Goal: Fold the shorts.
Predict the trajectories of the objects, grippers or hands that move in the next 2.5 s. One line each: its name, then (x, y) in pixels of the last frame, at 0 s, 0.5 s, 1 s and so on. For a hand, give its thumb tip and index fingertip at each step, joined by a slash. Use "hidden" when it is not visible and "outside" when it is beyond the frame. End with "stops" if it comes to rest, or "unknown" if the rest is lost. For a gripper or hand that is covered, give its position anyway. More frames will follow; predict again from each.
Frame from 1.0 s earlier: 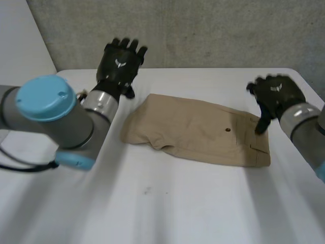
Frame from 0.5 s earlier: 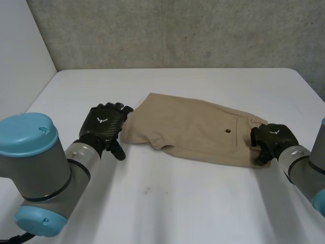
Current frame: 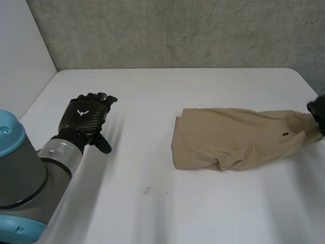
khaki shorts: (239, 137) (229, 138) (219, 138) (211, 138) stops
left robot hand: (108, 151)/(116, 99) (136, 147)/(146, 99) (164, 143)/(177, 98) (186, 140)/(201, 97) (187, 138)/(202, 95) (187, 149)/(198, 110)
right robot hand: (323, 134)/(310, 109) (290, 139)/(277, 111) (257, 144)/(243, 112) (232, 148)/(217, 113) (238, 147)/(221, 109) (240, 153)/(227, 116)

